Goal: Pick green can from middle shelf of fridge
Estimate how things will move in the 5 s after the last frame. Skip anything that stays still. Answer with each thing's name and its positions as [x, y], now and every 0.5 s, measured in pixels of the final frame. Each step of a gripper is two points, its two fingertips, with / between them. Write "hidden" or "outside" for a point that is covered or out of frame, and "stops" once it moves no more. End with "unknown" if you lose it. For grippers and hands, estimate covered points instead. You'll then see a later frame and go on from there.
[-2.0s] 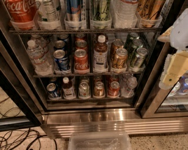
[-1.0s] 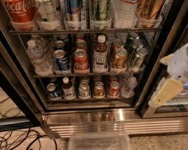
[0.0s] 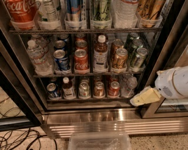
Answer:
robot gripper: [131, 102]/[157, 73] [127, 99]/[157, 74] [125, 97]/[158, 74] [124, 96]/[156, 77] [125, 93]/[151, 81] [127, 90]/[149, 81] [125, 89]/[147, 82] [126, 86]/[149, 80] [128, 82]/[153, 77] [128, 80]/[154, 75] [129, 79]/[148, 75]

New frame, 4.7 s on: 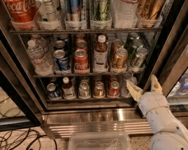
green soda can: [139, 58] [139, 58] [139, 58] [139, 58] [139, 58] [138, 58] [138, 57] [137, 57] [137, 57] [138, 55] [142, 53]
robot gripper: [127, 81]/[153, 76] [130, 77]/[146, 74] [129, 74]/[145, 72] [127, 71]/[147, 68] [129, 65]/[149, 63] [128, 60]/[148, 58] [128, 58]/[147, 55] [128, 57]/[146, 55] [128, 57]/[146, 54] [129, 56]/[148, 53] [132, 54]/[152, 51]

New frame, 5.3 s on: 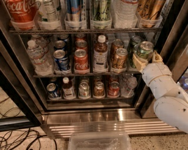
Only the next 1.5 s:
green soda can: [144, 52] [143, 60] [126, 72] [100, 86]
green soda can: [137, 54] [138, 57] stops
robot gripper: [134, 54]/[155, 51] [133, 64]/[154, 59] [117, 78]/[136, 69] [93, 93]/[109, 82]

